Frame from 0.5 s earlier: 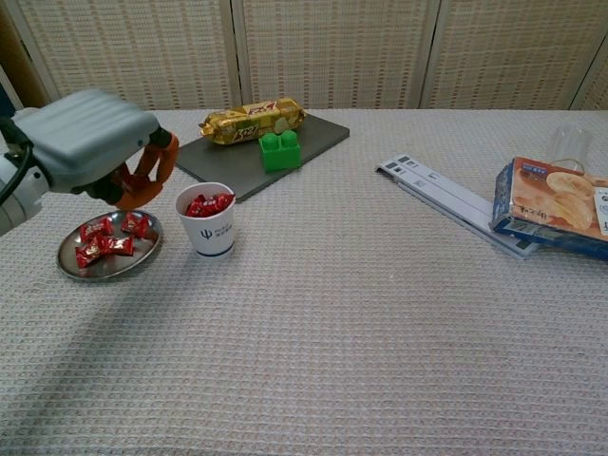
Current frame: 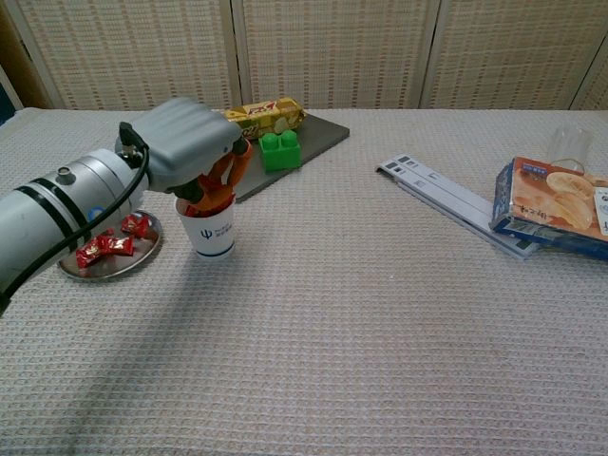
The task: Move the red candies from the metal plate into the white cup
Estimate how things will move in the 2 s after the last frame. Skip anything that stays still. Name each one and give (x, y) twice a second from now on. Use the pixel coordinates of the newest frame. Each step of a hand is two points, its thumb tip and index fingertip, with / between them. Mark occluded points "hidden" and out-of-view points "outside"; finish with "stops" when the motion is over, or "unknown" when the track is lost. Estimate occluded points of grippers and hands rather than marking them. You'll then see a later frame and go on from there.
robot hand with orange fingertips: (229, 191)/(232, 182) (225, 192)/(236, 186) (223, 194)/(244, 170) (160, 186)/(190, 140) (68, 185)/(105, 111)

